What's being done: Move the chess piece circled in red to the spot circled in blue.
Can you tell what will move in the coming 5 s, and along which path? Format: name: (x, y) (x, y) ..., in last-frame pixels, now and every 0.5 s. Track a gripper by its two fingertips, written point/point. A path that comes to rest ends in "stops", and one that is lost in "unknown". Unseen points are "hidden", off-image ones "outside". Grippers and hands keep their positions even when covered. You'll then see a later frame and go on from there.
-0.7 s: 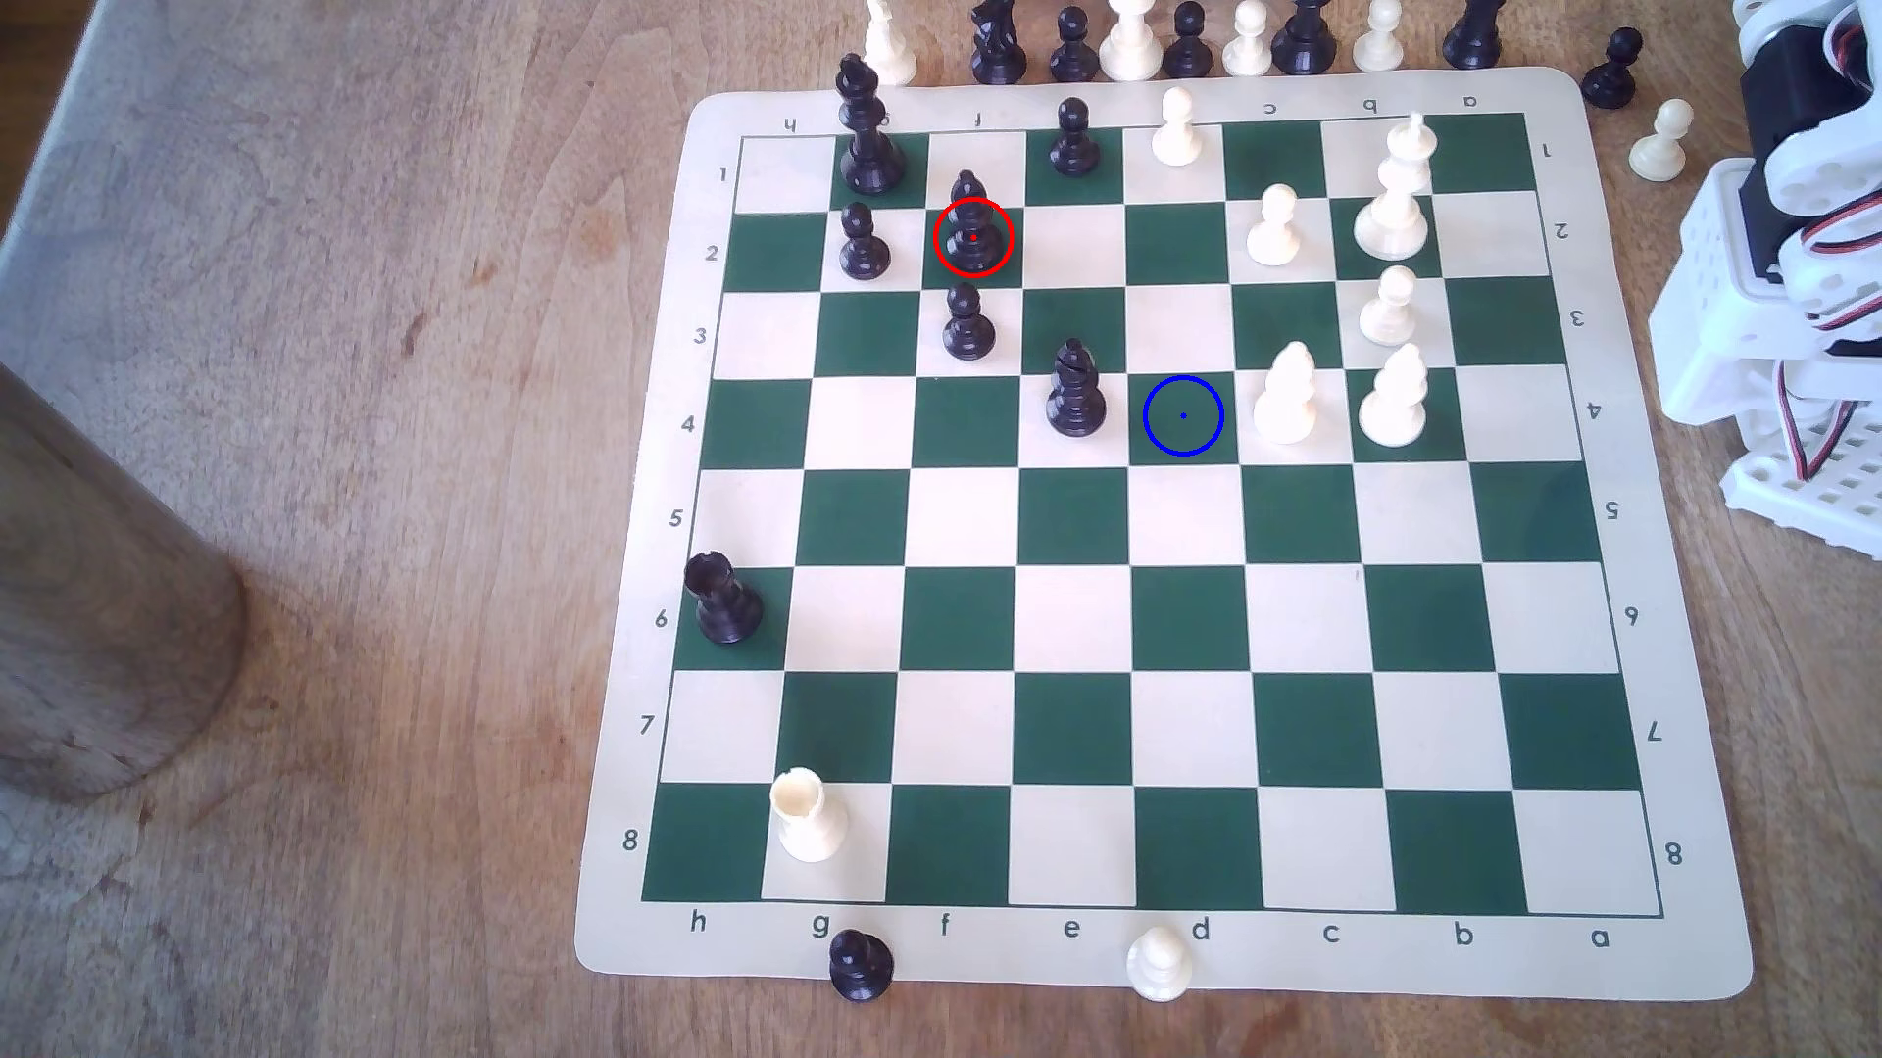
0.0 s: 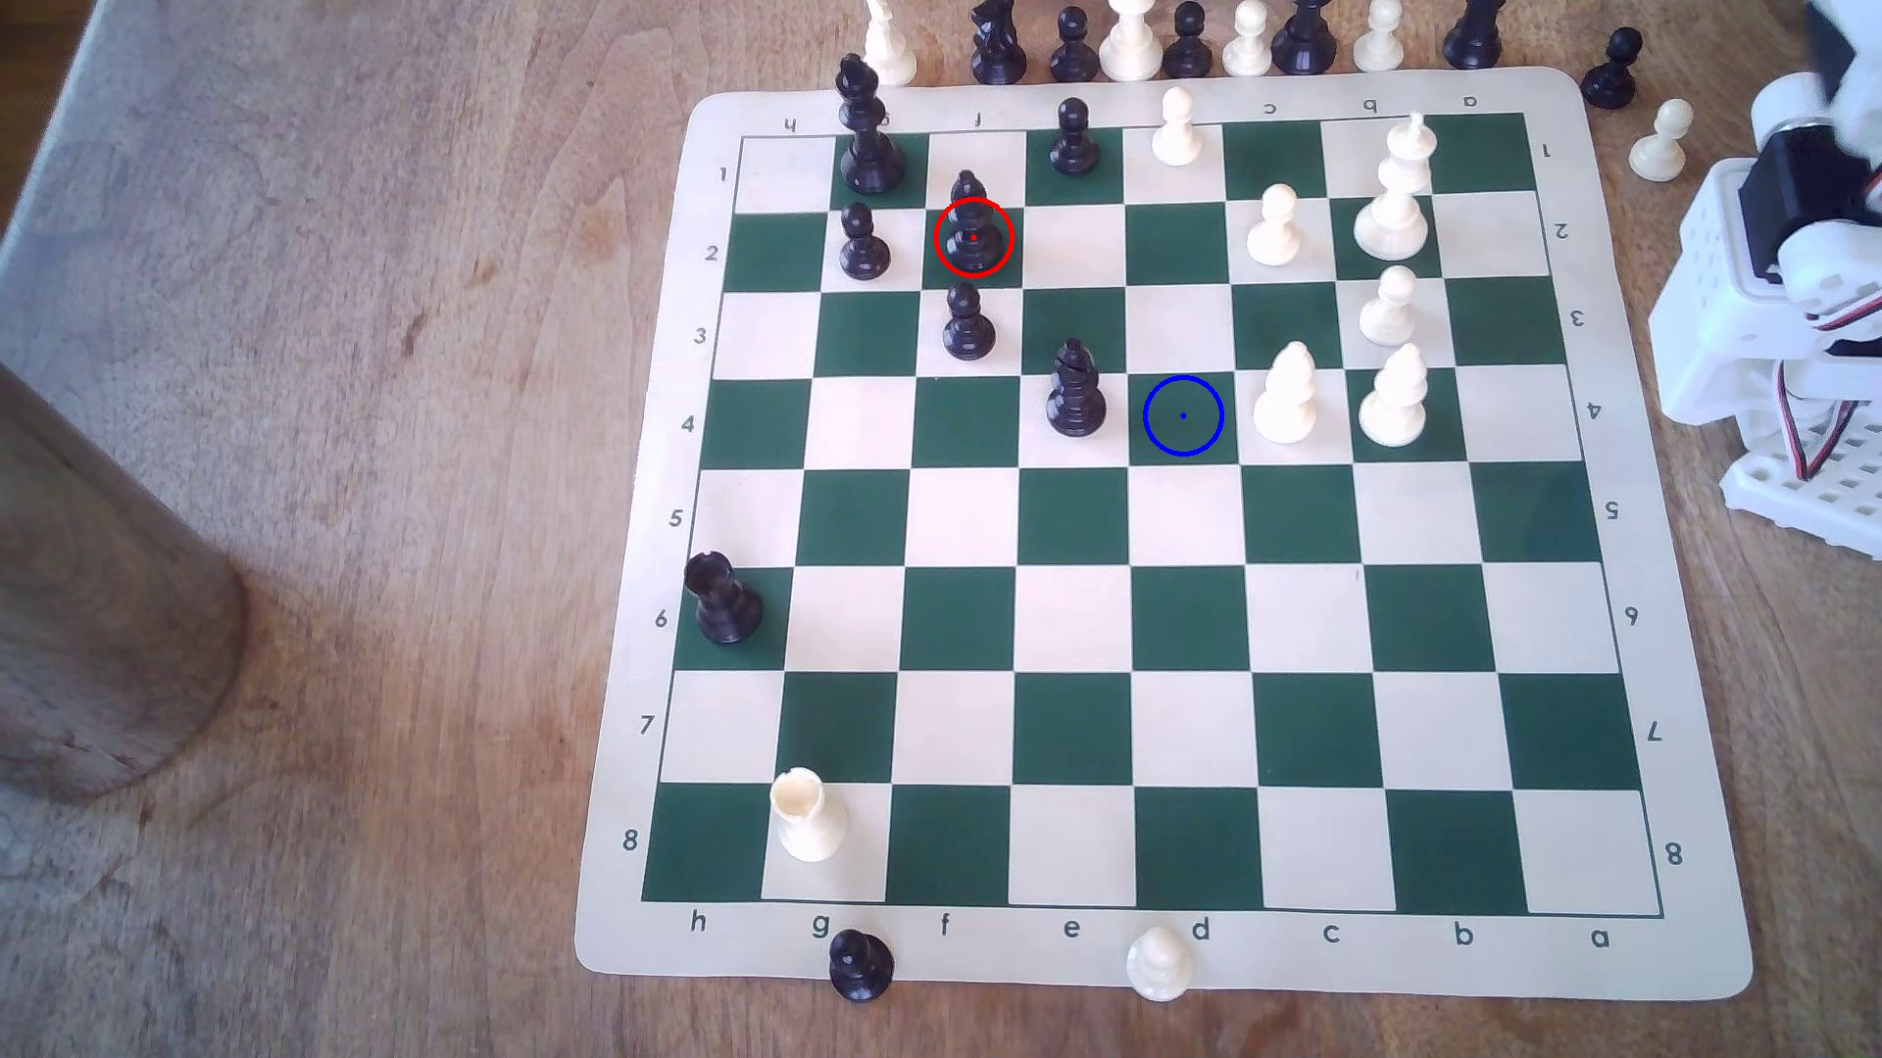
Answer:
gripper: outside outside (1236, 27)/(1228, 69) (1087, 27)/(1057, 82) (986, 62)/(950, 111) (969, 118)/(945, 149) (944, 141)/(916, 178) (959, 170)/(932, 208) (960, 196)/(937, 231) (968, 207)/(944, 243) (969, 206)/(957, 225)

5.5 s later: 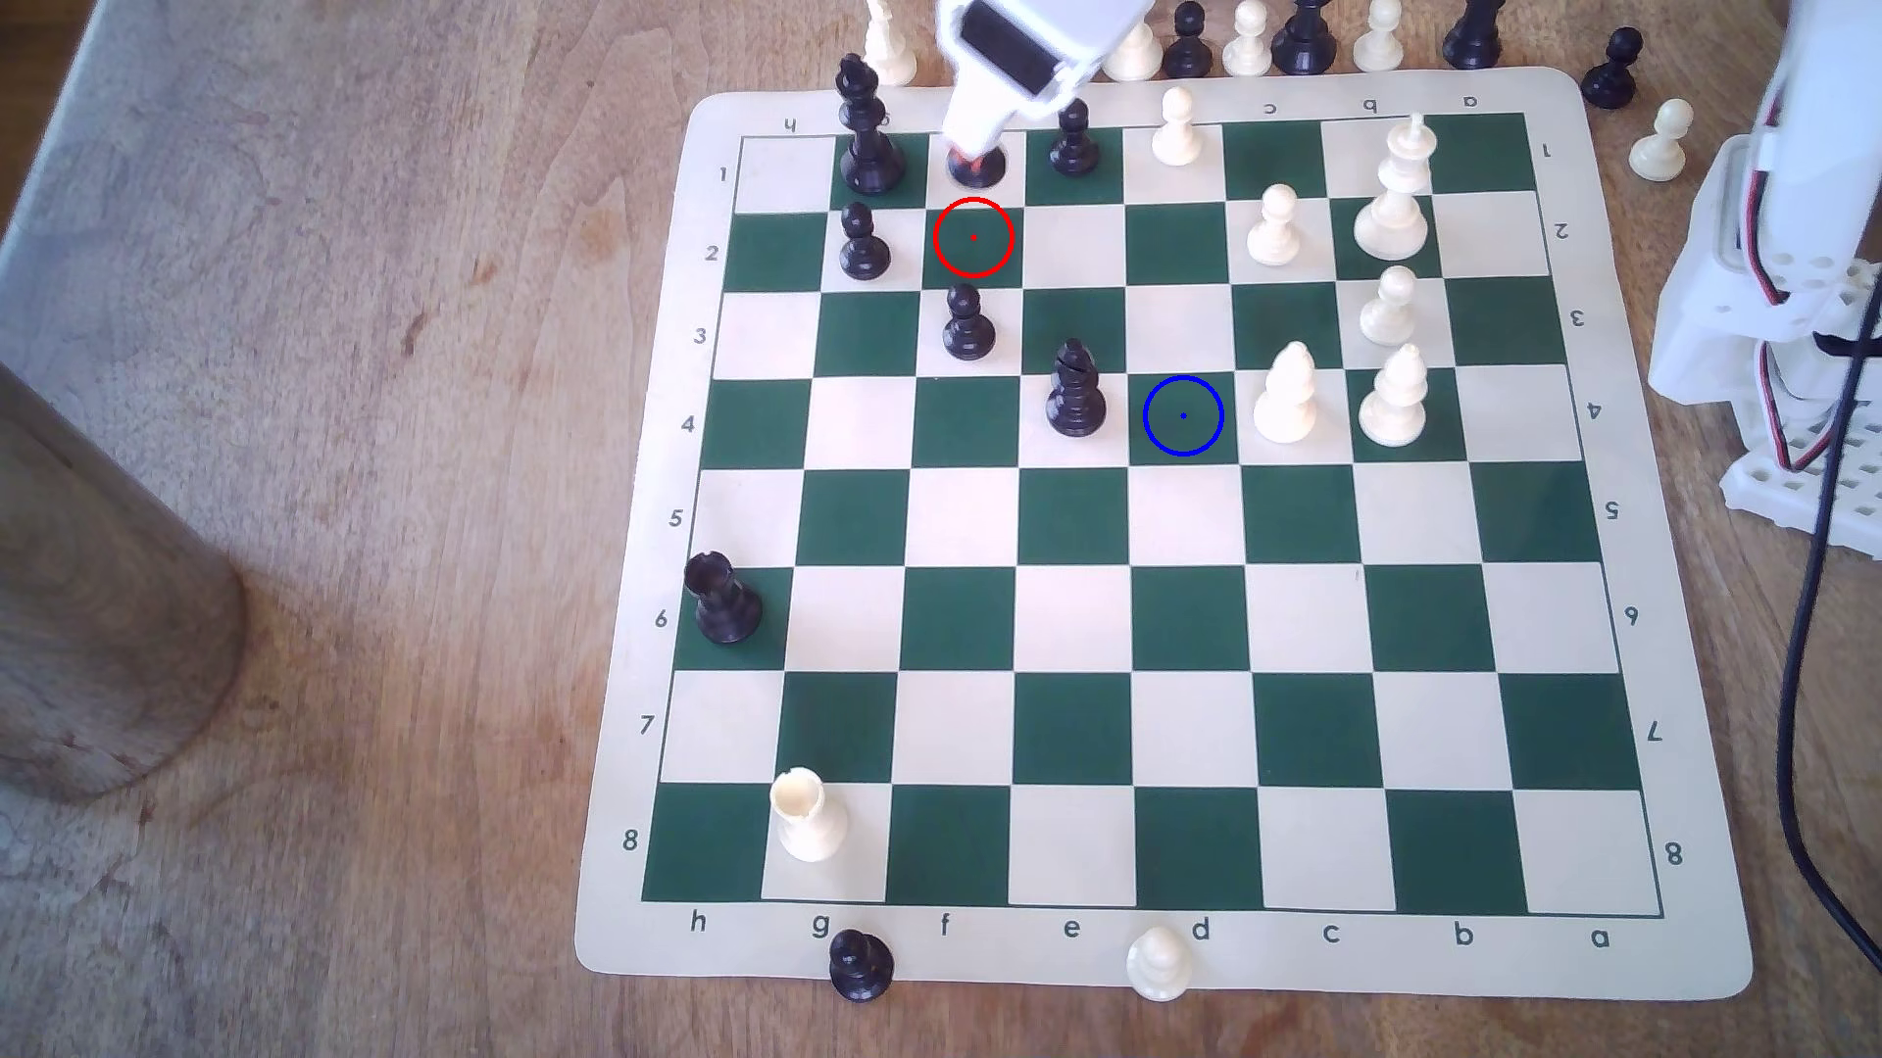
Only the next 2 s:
black chess bishop: (979, 141) (1135, 223) (1166, 339) (1177, 391) (1179, 397)
gripper: (976, 124)/(963, 144) (1126, 193)/(1117, 215) (1151, 314)/(1145, 338) (1169, 375)/(1164, 399) (1181, 379)/(1171, 436)

